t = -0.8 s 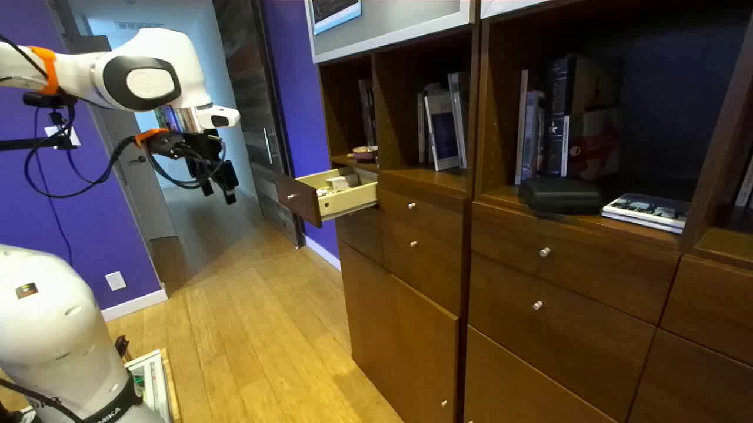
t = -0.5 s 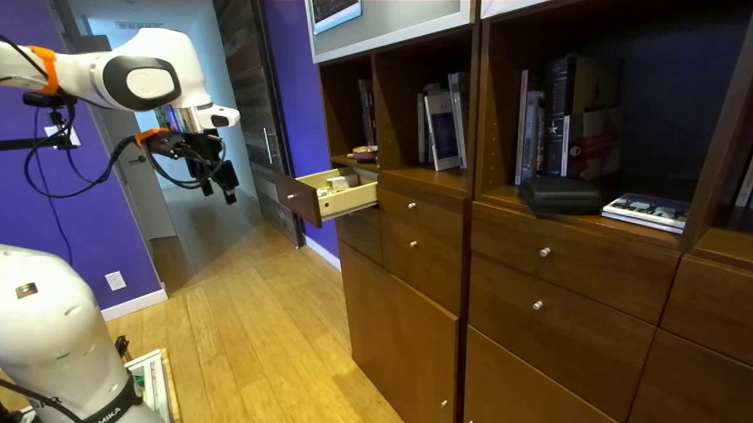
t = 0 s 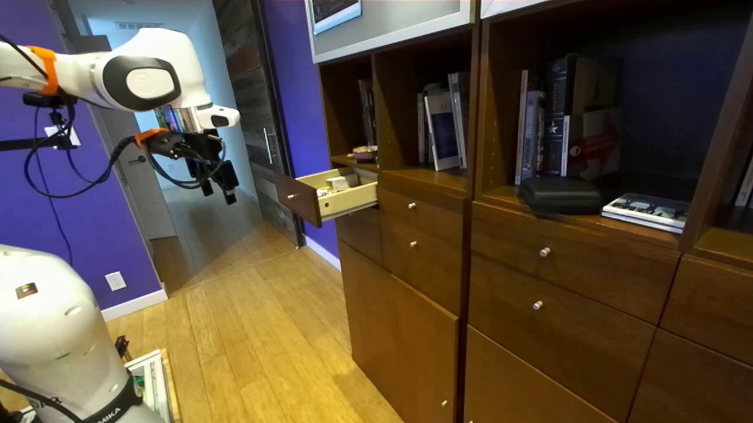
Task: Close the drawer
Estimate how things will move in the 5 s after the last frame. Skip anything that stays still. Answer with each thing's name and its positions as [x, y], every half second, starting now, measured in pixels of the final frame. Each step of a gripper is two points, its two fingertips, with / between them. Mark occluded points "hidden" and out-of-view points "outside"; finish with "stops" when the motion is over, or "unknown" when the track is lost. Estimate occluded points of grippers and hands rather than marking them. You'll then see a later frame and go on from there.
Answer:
wooden drawer: [327, 195] [327, 195] [327, 195] [327, 195] [328, 195] [329, 195] [334, 193] [340, 191] [347, 187] [354, 184] [354, 183]
gripper: [233, 202]/[212, 195] [232, 201]/[216, 193] [247, 198]/[240, 187] [264, 195]/[258, 185] [281, 195]/[274, 187] [283, 196]/[276, 188] [299, 198]/[292, 190] [319, 192]/[310, 184] [340, 189]/[330, 181] [353, 186]/[343, 178] [335, 200]/[327, 194]

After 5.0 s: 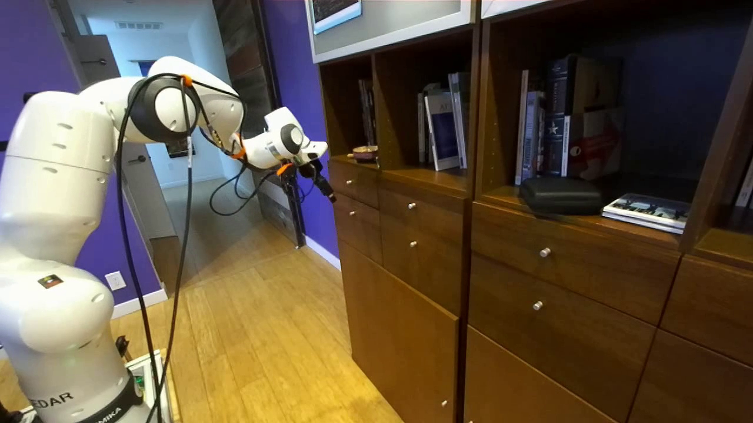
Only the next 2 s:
gripper: [335, 200]/[327, 194] [315, 190]/[304, 186] [300, 185]/[287, 180] [279, 178]/[265, 173] [266, 165]/[251, 158]

